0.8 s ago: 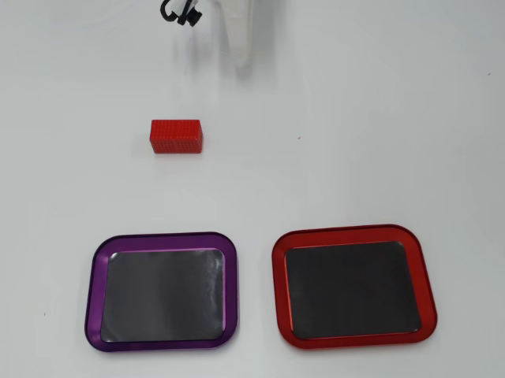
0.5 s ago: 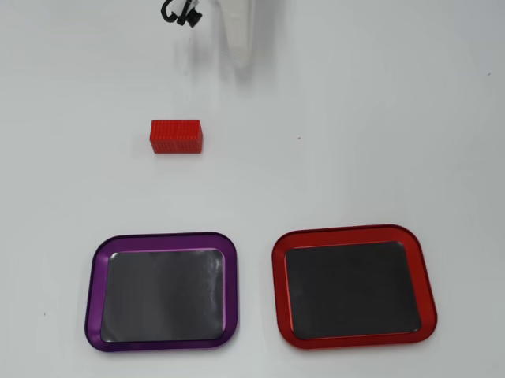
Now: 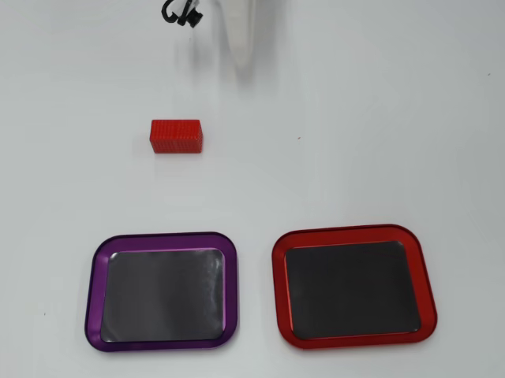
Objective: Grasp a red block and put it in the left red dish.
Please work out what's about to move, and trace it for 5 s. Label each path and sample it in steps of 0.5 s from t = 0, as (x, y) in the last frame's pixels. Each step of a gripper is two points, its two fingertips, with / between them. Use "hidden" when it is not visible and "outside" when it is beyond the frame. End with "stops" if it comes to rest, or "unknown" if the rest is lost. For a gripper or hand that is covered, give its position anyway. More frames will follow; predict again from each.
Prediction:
red block: (177, 136) (177, 136) (177, 136) (177, 136) (177, 136) (155, 130) (316, 54) (347, 132) (377, 211) (384, 238) (389, 283)
white robot gripper: (242, 68)/(243, 64) (237, 60)/(238, 44) (207, 111)/(210, 81) (182, 155)/(187, 114) (179, 155)/(181, 124) (156, 149)/(160, 117) (326, 65)/(322, 52) (358, 147)/(350, 125) (390, 229)/(378, 199) (396, 258)/(384, 225) (392, 255)/(380, 219)

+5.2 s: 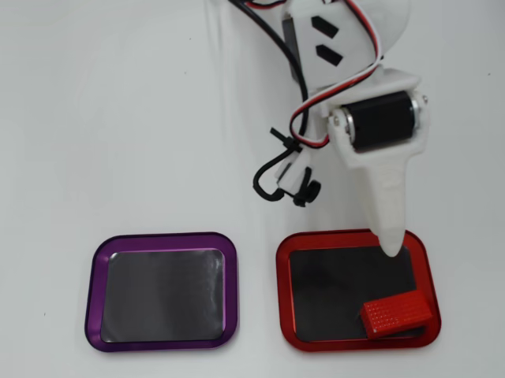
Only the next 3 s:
white robot gripper: (392, 255)/(380, 217) (391, 243)/(378, 214) outside outside (237, 36)/(238, 33) (241, 47)/(242, 44) (245, 58)/(245, 55)

